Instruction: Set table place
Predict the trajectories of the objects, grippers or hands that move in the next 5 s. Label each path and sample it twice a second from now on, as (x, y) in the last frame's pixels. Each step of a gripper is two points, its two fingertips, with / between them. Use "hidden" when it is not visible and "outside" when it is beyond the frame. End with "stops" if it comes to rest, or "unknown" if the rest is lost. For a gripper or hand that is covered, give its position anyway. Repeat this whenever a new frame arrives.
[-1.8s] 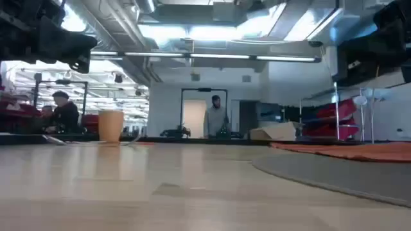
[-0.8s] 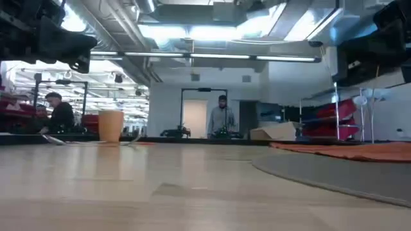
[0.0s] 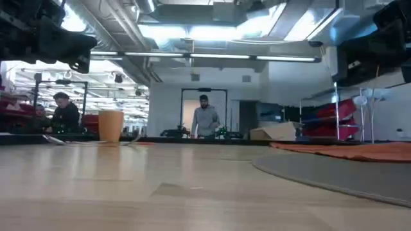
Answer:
left gripper: (96, 42)/(94, 44) (96, 42)/(94, 44) (96, 42)/(94, 44) (101, 38)/(100, 40) (103, 20)/(102, 22) (137, 18)/(135, 20) (170, 15)/(168, 17) (204, 13)/(201, 15) (237, 45)/(234, 47) (261, 62)/(258, 64) (290, 74)/(287, 76)

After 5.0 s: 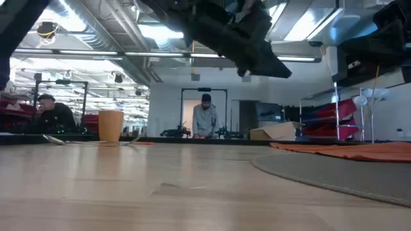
orange cloth napkin: (352, 151) (352, 151) (352, 151) (352, 151) (338, 151) (324, 151) (316, 151) (313, 152) (291, 154) (265, 155) (265, 155)
left gripper: (290, 74)/(287, 76) (298, 99)/(295, 101) (306, 125)/(302, 126) (313, 151)/(310, 150) (284, 125)/(281, 125) (255, 100)/(252, 100) (248, 102)/(246, 102) (250, 138)/(248, 137) (206, 149)/(204, 148) (183, 135)/(181, 134) (207, 115)/(206, 114)
right gripper: (340, 46)/(342, 49) (338, 44)/(340, 46) (336, 41)/(338, 44) (334, 39)/(336, 42) (334, 40)/(336, 42) (334, 40)/(336, 43) (335, 40)/(336, 43) (335, 41)/(336, 43) (334, 42)/(336, 44) (331, 50)/(333, 53) (325, 70)/(326, 72)

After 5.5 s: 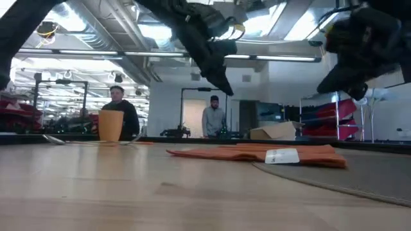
orange cloth napkin: (265, 155) (265, 155) (265, 155) (265, 155) (257, 155) (229, 154) (220, 152) (220, 152) (223, 151) stops
round grey placemat: (348, 174) (348, 174) (348, 174) (348, 174) (345, 174) (329, 176) (316, 178) stops
left gripper: (232, 94)/(230, 94) (239, 110)/(237, 110) (241, 117)/(239, 117) (207, 63)/(204, 63) (180, 21)/(178, 21) outside (147, 10)/(144, 11) (165, 80)/(162, 81) (156, 114)/(153, 114) (147, 147)/(145, 146) (155, 144)/(153, 144)
right gripper: (318, 90)/(320, 92) (292, 112)/(295, 113) (286, 118)/(288, 119) (280, 125)/(283, 126) (270, 138)/(273, 138) (243, 148)/(246, 149) (200, 98)/(202, 99) (259, 126)/(262, 127) (280, 135)/(283, 136) (301, 144)/(304, 145) (309, 137)/(311, 137)

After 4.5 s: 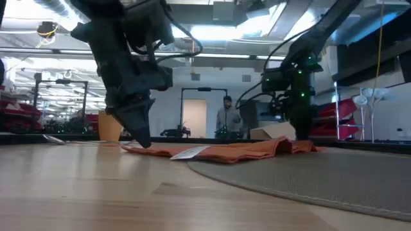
orange cloth napkin: (225, 151) (225, 151) (232, 151) (240, 152) (247, 153) (254, 153) (237, 152) (218, 150) stops
left gripper: (147, 147)/(145, 146) (155, 144)/(153, 144) (164, 151)/(162, 150) (174, 151)/(171, 151) (183, 152)/(180, 151) (192, 153)/(189, 152) (172, 149)/(170, 149) (166, 112)/(164, 111) (174, 98)/(172, 98) (181, 113)/(178, 113) (167, 131)/(165, 130)
right gripper: (301, 144)/(304, 145) (309, 137)/(311, 137) (288, 123)/(291, 124) (293, 130)/(295, 131) (297, 137)/(300, 138) (302, 144)/(304, 145) (295, 145)/(298, 146) (283, 134)/(286, 135) (284, 133)/(286, 134) (298, 142)/(301, 143) (311, 147)/(313, 147)

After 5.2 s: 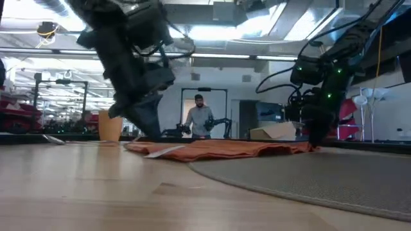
orange cloth napkin: (218, 150) (229, 150) (235, 148) (232, 147) (232, 147) (232, 147) (233, 147) (222, 150) (216, 149) (209, 149) (207, 149)
left gripper: (158, 141)/(155, 140) (148, 149)/(145, 148) (151, 145)/(148, 144) (149, 144)/(146, 143) (152, 135)/(150, 135) (146, 147)/(144, 146) (148, 149)/(146, 148) (126, 147)/(123, 146) (119, 145)/(117, 144) (144, 127)/(142, 127) (143, 124)/(141, 124)
right gripper: (312, 148)/(315, 148) (328, 150)/(330, 150) (328, 150)/(331, 151) (330, 151)/(333, 151) (330, 151)/(333, 151) (315, 145)/(317, 146) (311, 146)/(314, 146) (318, 148)/(320, 148) (317, 148)/(319, 148) (301, 133)/(304, 134) (295, 130)/(299, 131)

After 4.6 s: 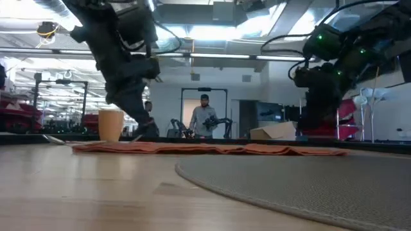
left gripper: (149, 124)/(146, 124) (142, 124)/(140, 124) (134, 124)/(133, 124) (130, 127)/(129, 126) (136, 136)/(137, 134) (135, 139)/(138, 137) (137, 139)/(140, 137) (141, 139)/(143, 137) (139, 143)/(142, 141) (137, 146)/(139, 144) (138, 146)/(140, 144)
right gripper: (298, 130)/(301, 131) (295, 130)/(299, 132) (292, 131)/(296, 132) (289, 132)/(294, 133) (290, 133)/(296, 134) (290, 134)/(297, 136) (290, 134)/(299, 136) (287, 139)/(296, 141) (282, 142)/(290, 144) (279, 143)/(286, 145) (282, 146)/(292, 149)

